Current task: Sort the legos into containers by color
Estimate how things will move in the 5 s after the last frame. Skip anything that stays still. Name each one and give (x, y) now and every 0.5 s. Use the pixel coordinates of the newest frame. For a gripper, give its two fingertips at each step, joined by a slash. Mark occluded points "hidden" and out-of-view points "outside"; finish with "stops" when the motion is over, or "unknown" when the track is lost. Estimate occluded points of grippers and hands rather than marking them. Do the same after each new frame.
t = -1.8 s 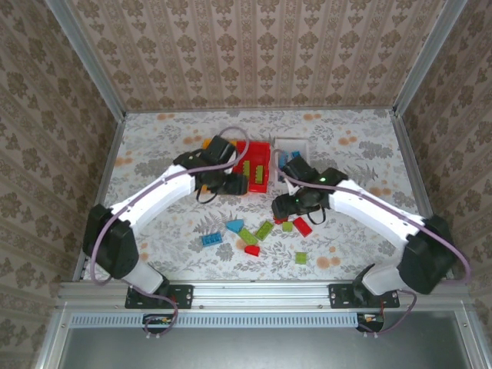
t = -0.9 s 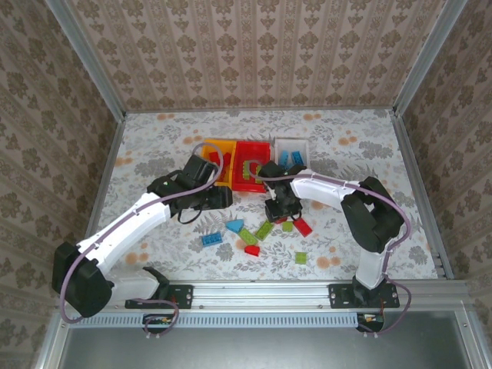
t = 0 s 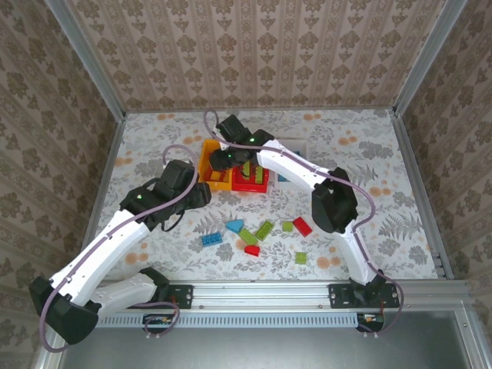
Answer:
long green brick: (264, 230) (264, 230) (264, 230) (264, 230) (264, 230) (261, 217) hidden (258, 162) stops
robot's left gripper: (188, 194)/(204, 191) (186, 202)/(203, 199) (209, 217)/(226, 217) (256, 215)/(271, 225) (259, 226)/(270, 234) (259, 215)/(265, 219) (247, 152)/(254, 153) (247, 156)/(260, 157) (209, 178)/(225, 176) (183, 202)/(199, 198) (183, 204)/(199, 200)
robot's right gripper: (215, 163)/(224, 160) (201, 166)/(216, 161) (236, 180)/(252, 173) (302, 204)/(322, 205) (307, 207)/(327, 210) (304, 206)/(322, 209) (283, 186)/(300, 186) (268, 198)/(285, 194) (232, 236)/(247, 219) (235, 236)/(246, 222) (233, 229)/(240, 221)

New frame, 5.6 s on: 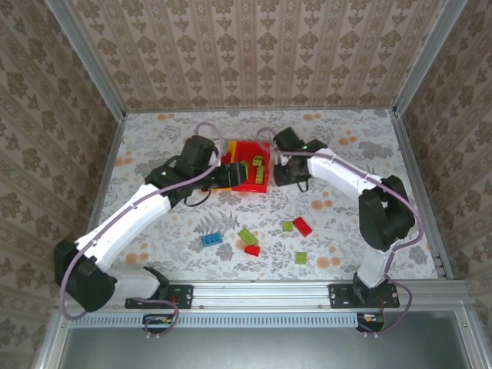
red rounded brick: (252, 250) (252, 250) (252, 250) hidden hidden hidden hidden hidden hidden (250, 222) (242, 207)
long green brick: (248, 237) (248, 237) (248, 237) hidden hidden hidden hidden hidden hidden (257, 230) (257, 230)
robot's left gripper: (230, 175)/(244, 174) (242, 187)/(257, 190) (241, 206)/(256, 212) (240, 243)/(257, 260) (240, 247)/(256, 266) (248, 248)/(257, 260) (251, 249)/(257, 255) (255, 240)/(265, 250) (263, 240)/(270, 247) (262, 234)/(267, 238) (224, 193)/(230, 195)
robot's right gripper: (279, 181)/(291, 178) (286, 171)/(300, 171) (278, 165)/(296, 165) (286, 204)/(306, 202) (286, 205)/(306, 203) (288, 208)/(307, 206) (288, 208)/(307, 206) (289, 207)/(308, 206) (294, 206)/(314, 206) (291, 207)/(309, 206) (280, 217)/(293, 215)

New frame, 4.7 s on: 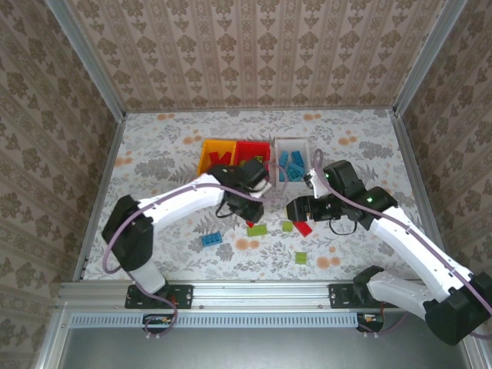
red rounded brick: (250, 222) (236, 196) (222, 171) hidden (214, 155) (214, 155) (214, 155) (214, 155) hidden hidden (214, 155)
long green brick: (257, 230) (257, 230) (257, 230) (257, 230) hidden (257, 230) (255, 212) (253, 189) (251, 176) stops
robot's left gripper: (251, 214)/(256, 218) (212, 173)/(218, 174) (211, 151)/(222, 152) (205, 152)/(222, 153) (190, 197)/(209, 195) (185, 208)/(204, 203) (188, 206)/(206, 201) (198, 196)/(216, 192) (213, 194)/(232, 192) (276, 205)/(293, 217) (298, 211)/(317, 220)
robot's right gripper: (286, 213)/(302, 212) (268, 207)/(282, 205) (258, 183)/(274, 181) (259, 196)/(276, 189) (257, 239)/(271, 219) (256, 231)/(266, 218) (260, 215)/(266, 211) (246, 167)/(254, 166) (246, 167)/(260, 165) (306, 186)/(324, 189) (342, 194)/(364, 204)

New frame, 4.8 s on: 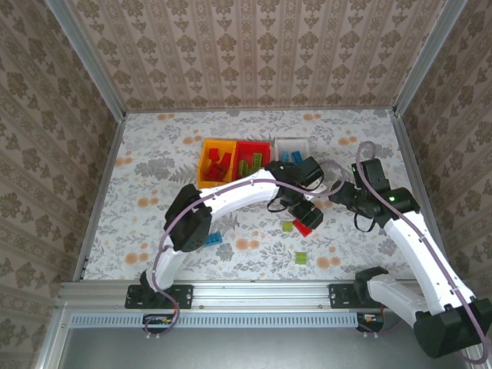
long red brick: (302, 226) (302, 226) (302, 226) (302, 226) hidden hidden (220, 162) stops
robot's left gripper: (297, 210)/(313, 223) (288, 210)/(310, 212) (292, 216)/(313, 234) (292, 217)/(310, 237) (296, 221)/(307, 233) (261, 177)/(277, 184) (209, 155)/(225, 156) (209, 157)/(230, 160) (196, 156)/(217, 156) (161, 212)/(183, 203) (149, 230)/(170, 219)
robot's right gripper: (336, 194)/(356, 203) (342, 191)/(364, 201) (346, 197)/(369, 209) (352, 210)/(377, 223) (347, 212)/(370, 224) (323, 203)/(340, 208) (274, 193)/(292, 193) (262, 190)/(281, 188) (237, 222)/(253, 209) (220, 251)/(232, 229) (213, 241)/(220, 227)

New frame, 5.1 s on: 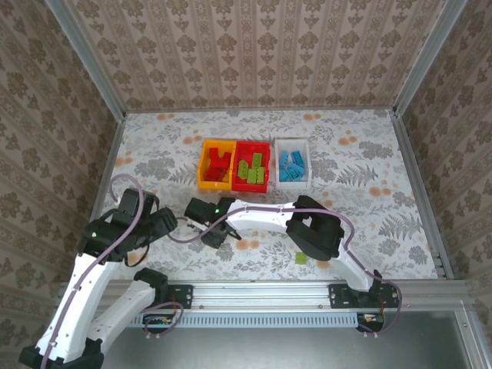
small square green brick: hidden (286, 227) (286, 227) (286, 227) (286, 227) hidden hidden hidden (249, 173) stops
robot's left gripper: (148, 231)/(169, 220) (152, 227)/(173, 216) (212, 182)/(233, 180) (255, 186)/(274, 193) (272, 217)/(289, 233) (278, 221)/(291, 238) (283, 225)/(287, 231) (248, 180)/(254, 183) (243, 168)/(254, 171) (231, 169)/(249, 174) (212, 192)/(230, 198)
robot's right gripper: (213, 239)/(219, 229) (226, 225)/(232, 219) (290, 171)/(299, 171) (286, 157)/(302, 159) (305, 171)/(323, 174) (316, 207)/(334, 212) (315, 209)/(332, 214) (301, 210)/(317, 211) (284, 218)/(302, 214) (291, 252)/(311, 251) (292, 258)/(303, 259)

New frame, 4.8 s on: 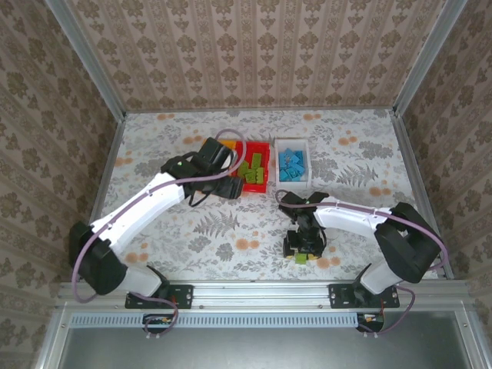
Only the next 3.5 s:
small square green brick: (301, 258) (287, 238) hidden hidden (254, 158) stops
robot's left gripper: (218, 182)/(236, 188) (202, 188)/(221, 192) (188, 177)/(210, 177) (182, 175)/(205, 174) (154, 188)/(181, 176) (126, 204)/(155, 196) (137, 195)/(164, 190) (146, 177)/(172, 175)
robot's right gripper: (290, 257)/(307, 258) (280, 238)/(289, 239) (245, 160)/(253, 160) (239, 153)/(256, 152) (288, 176)/(317, 174) (343, 177)/(372, 183) (336, 165)/(363, 168) (338, 176)/(365, 179)

